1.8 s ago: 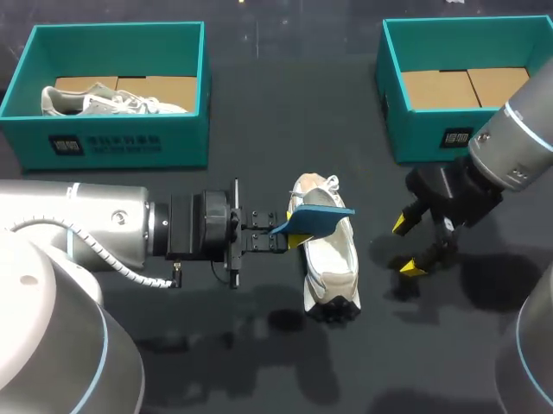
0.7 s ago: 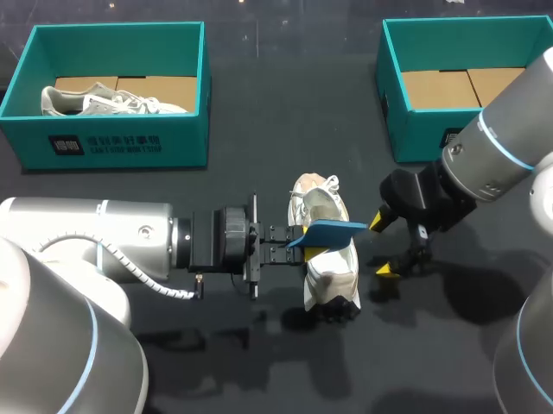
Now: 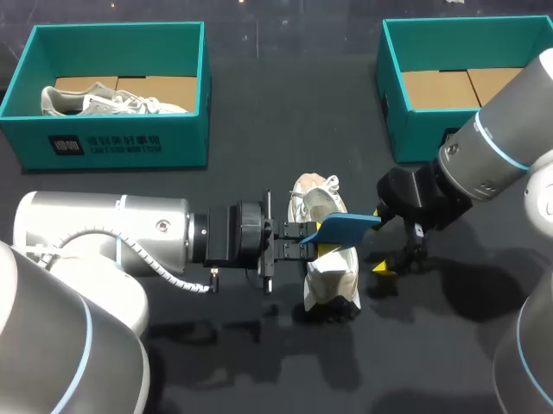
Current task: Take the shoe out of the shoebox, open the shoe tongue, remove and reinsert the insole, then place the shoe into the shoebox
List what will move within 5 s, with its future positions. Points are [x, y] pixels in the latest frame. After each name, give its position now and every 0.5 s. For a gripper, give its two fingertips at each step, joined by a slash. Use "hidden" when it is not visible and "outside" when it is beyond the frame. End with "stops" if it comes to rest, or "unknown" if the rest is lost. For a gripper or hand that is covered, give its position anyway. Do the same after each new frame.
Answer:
blue and black insole: [342, 231] [350, 227] [353, 230] [356, 233] [356, 233] [356, 231] [350, 237] [342, 242] [337, 242] [335, 244] [334, 247]
robot's left gripper: [339, 243]/[340, 246] [349, 237]/[349, 241] [357, 237]/[357, 240] [358, 243]/[358, 246] [358, 243]/[358, 246] [357, 242]/[357, 245] [351, 246]/[351, 248] [341, 249]/[342, 251] [337, 247]/[337, 250] [337, 246]/[338, 249] [341, 235]/[343, 256]

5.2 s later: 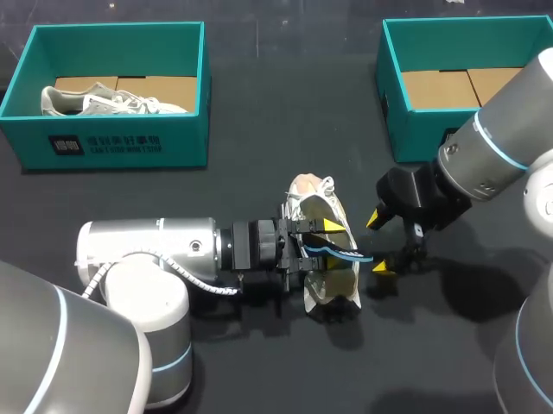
blue and black insole: [334, 248] [333, 247] [332, 245] [331, 243] [329, 241] stops
robot's left gripper: [344, 234]/[346, 256] [348, 247]/[349, 250] [340, 248]/[340, 251] [343, 239]/[344, 249] [347, 236]/[347, 254] [341, 251]/[341, 254] [340, 243]/[340, 248] [342, 240]/[342, 253] [341, 253]/[340, 256] [341, 239]/[341, 251] [338, 251]/[338, 254]

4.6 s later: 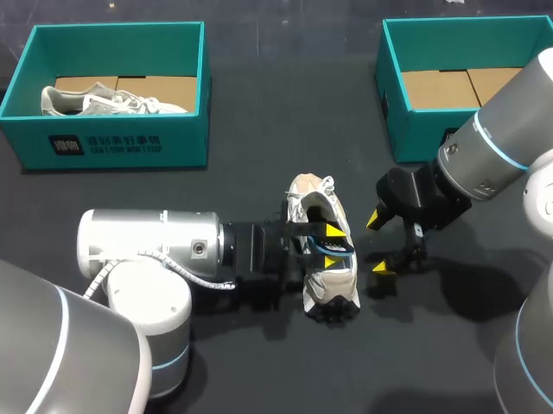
robot's left gripper: [344, 239]/[344, 254] [338, 253]/[338, 256] [342, 250]/[342, 254] [338, 242]/[335, 262] [327, 245]/[322, 265] [301, 243]/[294, 263] [271, 226]/[261, 246] [234, 209]/[233, 210] [251, 208]/[251, 208] [270, 212]/[270, 212] [296, 237]/[296, 237]
robot's right gripper: [377, 273]/[371, 233] [377, 273]/[371, 233] [377, 273]/[371, 233] [377, 273]/[371, 233] [387, 270]/[382, 231] [427, 263]/[423, 224] [443, 258]/[439, 220] stops

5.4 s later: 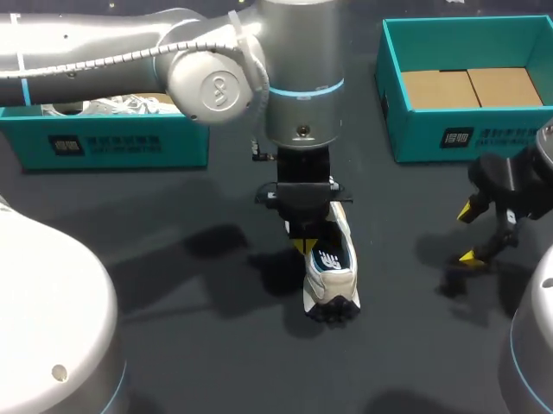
robot's left gripper: [303, 251]/[303, 251] [315, 254]/[315, 254] [320, 264]/[320, 264] [321, 270]/[321, 270] [339, 268]/[339, 268] [328, 283]/[328, 283] [338, 273]/[338, 273] [327, 284]/[327, 284] [344, 277]/[344, 277] [337, 279]/[337, 279] [340, 256]/[340, 256]

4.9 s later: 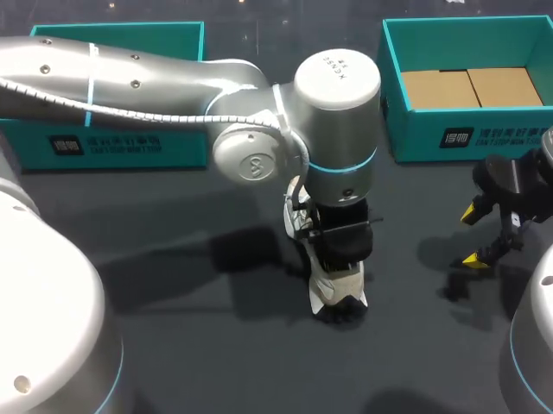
robot's left gripper: [340, 260]/[340, 260] [332, 241]/[332, 241] [335, 237]/[325, 239] [339, 241]/[320, 244] [349, 238]/[308, 245] [351, 227]/[306, 236] [346, 218]/[306, 227] [329, 194]/[304, 202] [323, 188]/[309, 193] [325, 228]/[314, 230] [330, 218]/[318, 221]

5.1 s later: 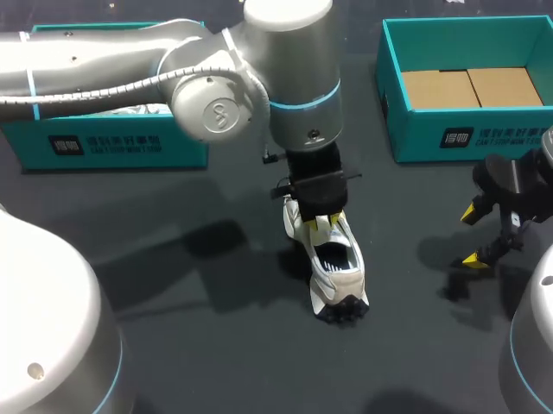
robot's left gripper: [328, 223]/[316, 227] [340, 231]/[325, 235] [333, 214]/[297, 231] [336, 216]/[294, 242] [326, 216]/[303, 255] [342, 230]/[322, 266] [338, 250]/[333, 293] [340, 256]/[347, 299] [344, 266]/[356, 310] [345, 278]/[357, 314] [342, 288]/[352, 312]

